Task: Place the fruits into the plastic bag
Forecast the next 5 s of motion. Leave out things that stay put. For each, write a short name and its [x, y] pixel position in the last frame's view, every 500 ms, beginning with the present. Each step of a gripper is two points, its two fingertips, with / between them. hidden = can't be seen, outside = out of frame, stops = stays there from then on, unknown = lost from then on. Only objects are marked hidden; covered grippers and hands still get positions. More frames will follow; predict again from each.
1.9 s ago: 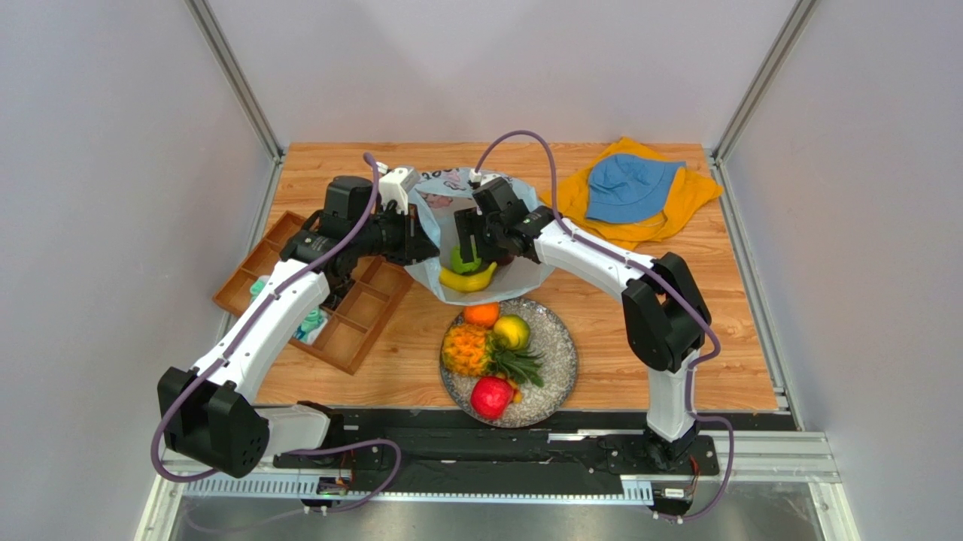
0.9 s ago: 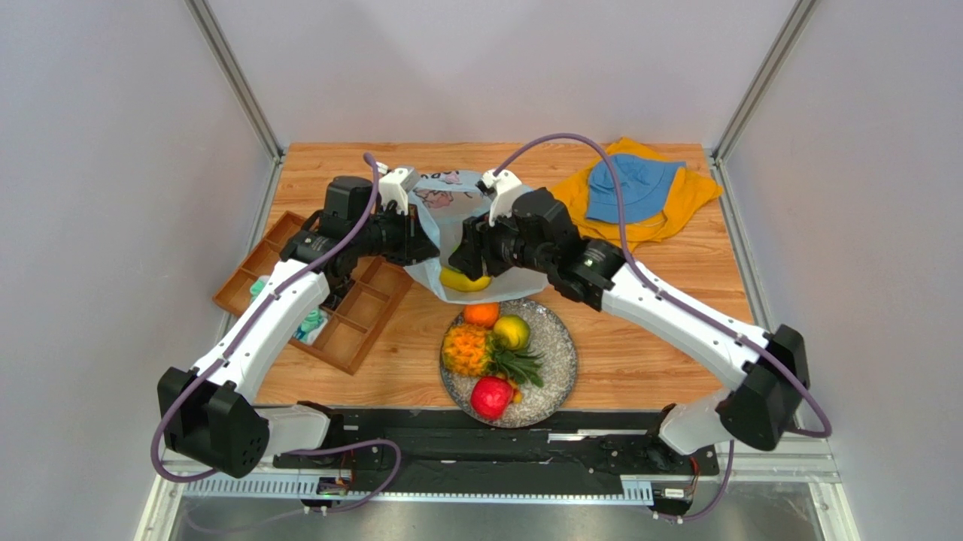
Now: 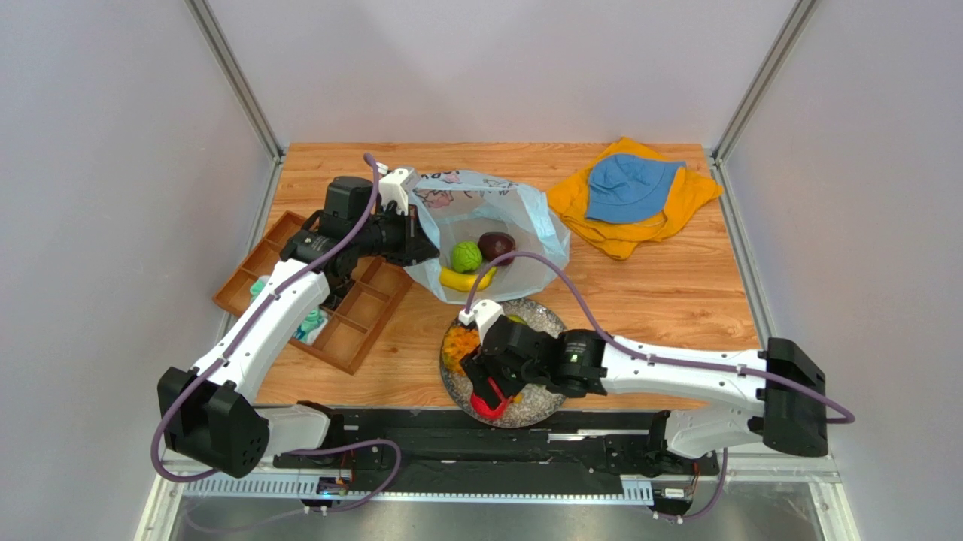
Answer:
red apple: [491, 397] [491, 397] hidden hidden hidden [482, 269] [471, 244] [467, 256] [464, 275] stops
robot's right gripper: [477, 392]/[501, 368] [476, 408]/[497, 378] [477, 408]/[497, 379] [479, 407]/[497, 381] [477, 381]/[497, 354] [476, 257]/[504, 241] [459, 244]/[485, 231] [454, 249]/[480, 237] [450, 250]/[480, 237] [452, 249]/[481, 236] [456, 268]/[480, 251]

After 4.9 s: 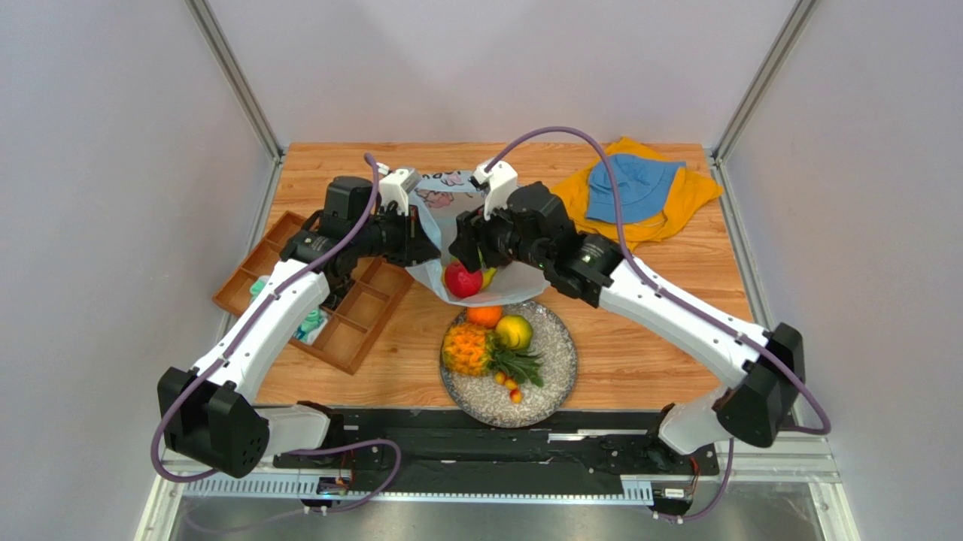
bunch of small red-orange berries: [509, 386] [509, 386] hidden hidden hidden hidden [505, 379] [507, 362] [509, 308] [503, 246] [489, 246]
yellow lemon: [513, 331] [513, 331] hidden hidden [515, 328] [521, 323] [529, 321] stops
robot's right gripper: [451, 248]/[476, 232] [503, 338]/[522, 326] [494, 395]/[508, 387] [508, 401]/[523, 394] [507, 401]/[524, 393] [512, 396]/[520, 391] [518, 391]/[527, 386] [522, 381]/[531, 376] [517, 335]/[527, 330] [502, 251]/[512, 246] [490, 260]/[499, 256]

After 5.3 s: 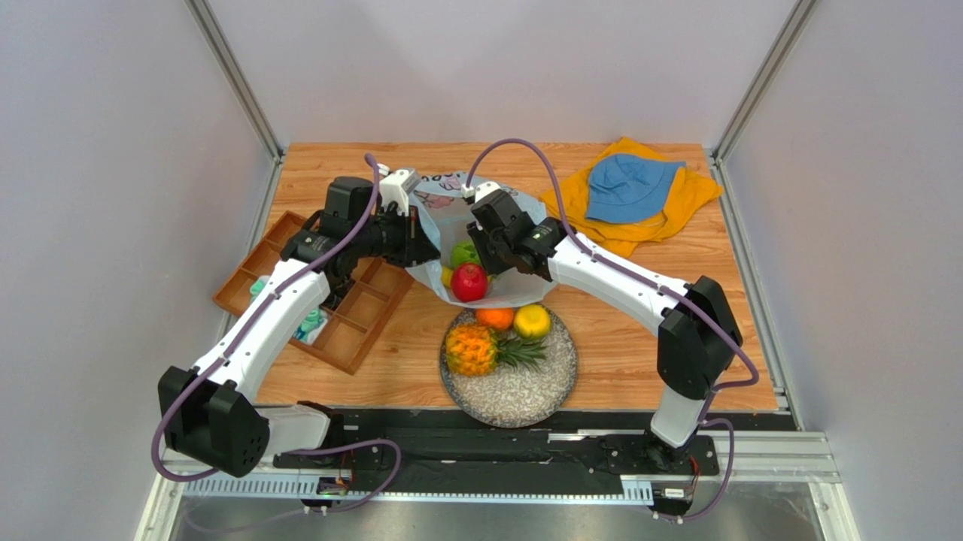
yellow lemon: [531, 322] [531, 322] [531, 322] [531, 322] [531, 322] [531, 321] [528, 320] [532, 323] [548, 329] [541, 312] [490, 253]
robot's right gripper: [486, 261]/[495, 257] [478, 263]/[499, 253] [478, 262]/[498, 250] [545, 313]/[565, 307] [537, 320]/[562, 318] [532, 311]/[557, 312] [526, 312]/[546, 313] [530, 316]/[546, 319] [552, 322]/[568, 325] [548, 315]/[562, 313] [492, 240]/[506, 237]

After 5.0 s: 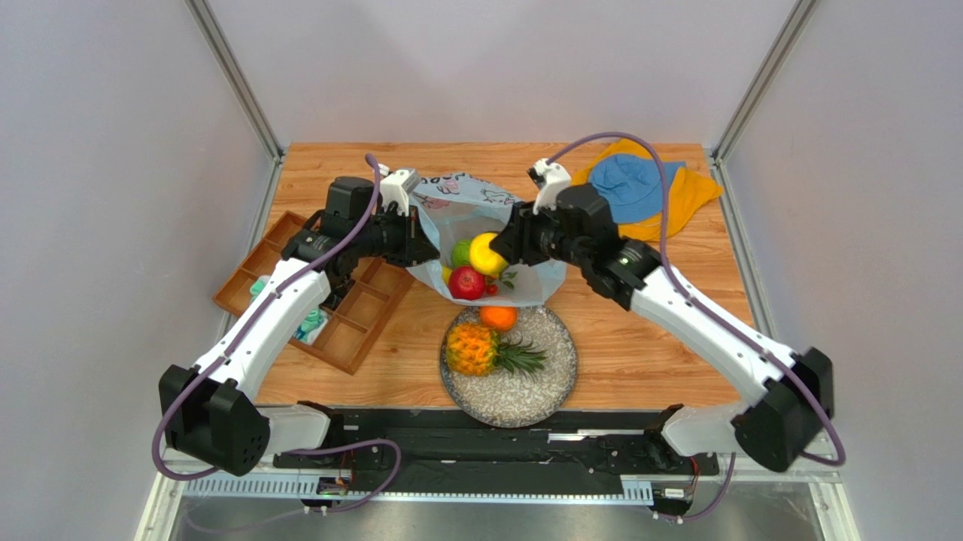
yellow lemon: [489, 252] [495, 258] [517, 273] [519, 274] hidden hidden hidden [528, 272] [524, 268] [518, 263] [518, 263]
orange: [498, 316] [498, 316] [498, 316] [498, 316] [498, 316] [497, 316] [493, 314] [488, 311] [482, 306] [476, 301] [476, 301]
robot's right gripper: [494, 243]/[508, 239] [495, 245]/[508, 243] [489, 245]/[511, 241] [481, 247]/[502, 242] [489, 301]/[508, 293] [491, 321]/[510, 315] [485, 315]/[513, 308] [479, 306]/[508, 300] [471, 300]/[500, 294] [467, 298]/[497, 291] [463, 299]/[494, 291]

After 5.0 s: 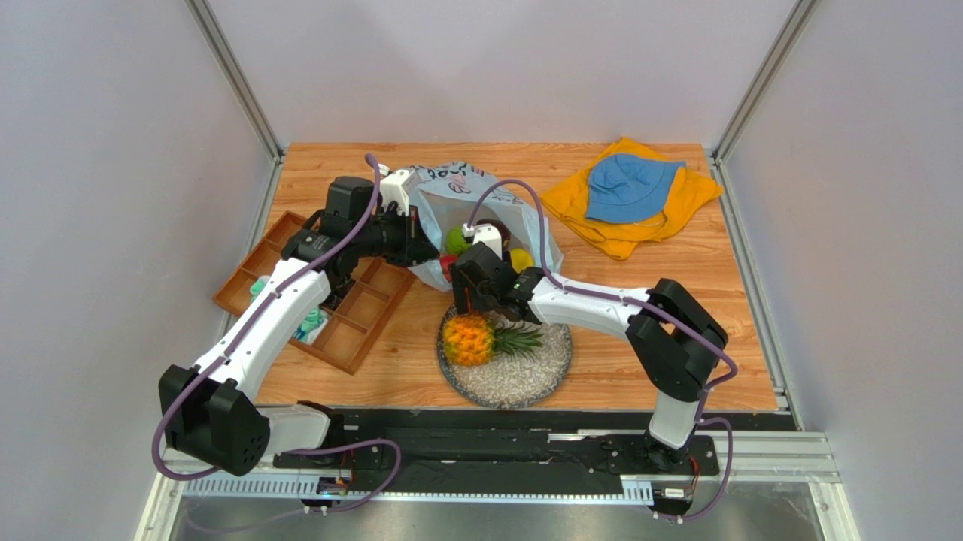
orange: [476, 301] [489, 308] [480, 283] [478, 267] [482, 266] [486, 278] stops
robot's right gripper: [463, 299]/[494, 291] [474, 308]/[503, 298] [473, 292]/[503, 279] [463, 257]/[492, 248] [465, 260]/[497, 250] [461, 259]/[500, 248] [470, 266]/[506, 251] [505, 337]/[536, 314] [522, 368]/[555, 355] [530, 354]/[553, 347] [537, 348]/[537, 348]

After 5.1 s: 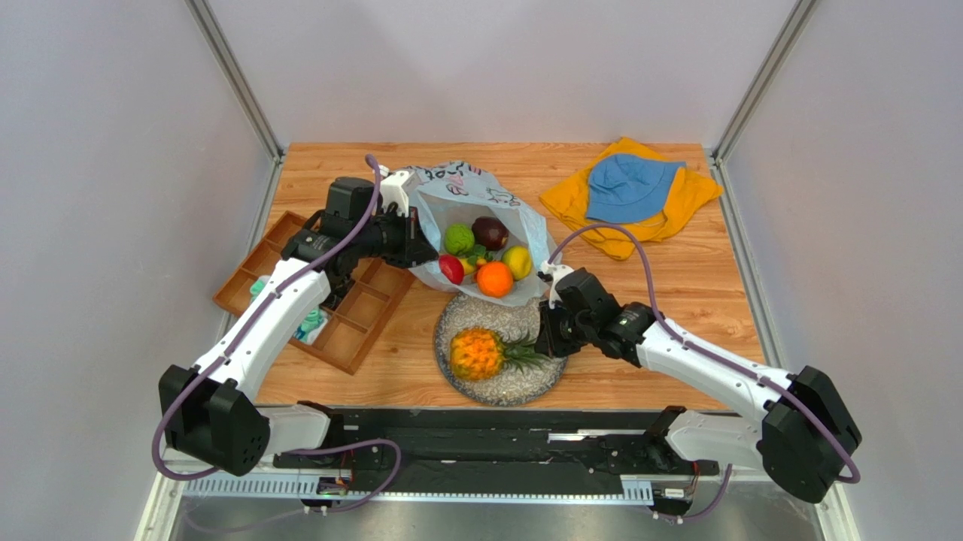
orange: [494, 278] [494, 278] [494, 278] [494, 278] [496, 280] [503, 286] stops
small pineapple: [494, 353] [498, 338] [509, 314] [494, 265] [473, 235] [471, 246] [465, 263] [461, 253] stops
robot's right gripper: [537, 348]/[537, 348] [535, 322]/[535, 322] [521, 286]/[521, 286] [500, 234]/[501, 234] [482, 200]/[482, 200] [464, 226]/[464, 226] [461, 244]/[461, 244] [451, 209]/[451, 209] [438, 213]/[440, 213] [442, 224]/[474, 212] [479, 275]/[504, 260]

